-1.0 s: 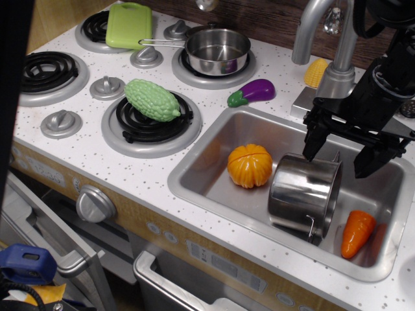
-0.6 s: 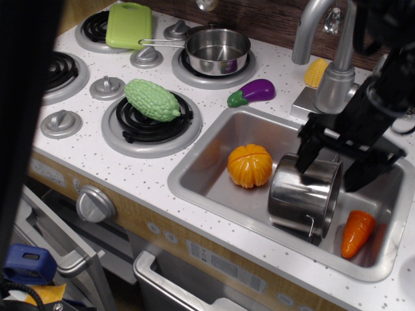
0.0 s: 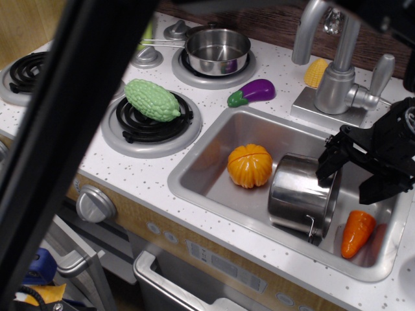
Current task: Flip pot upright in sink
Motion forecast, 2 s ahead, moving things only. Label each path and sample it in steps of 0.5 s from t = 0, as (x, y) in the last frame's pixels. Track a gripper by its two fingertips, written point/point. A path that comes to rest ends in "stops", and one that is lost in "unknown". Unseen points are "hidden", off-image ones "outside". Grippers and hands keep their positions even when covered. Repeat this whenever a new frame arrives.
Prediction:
steel pot with wire handles: (305, 196) (304, 196) (302, 198) (299, 192) (326, 205)
black robot gripper: (321, 179)/(363, 202) (305, 178)/(343, 200) (289, 181)/(324, 198) (275, 175)/(293, 183) (289, 194)/(303, 192)

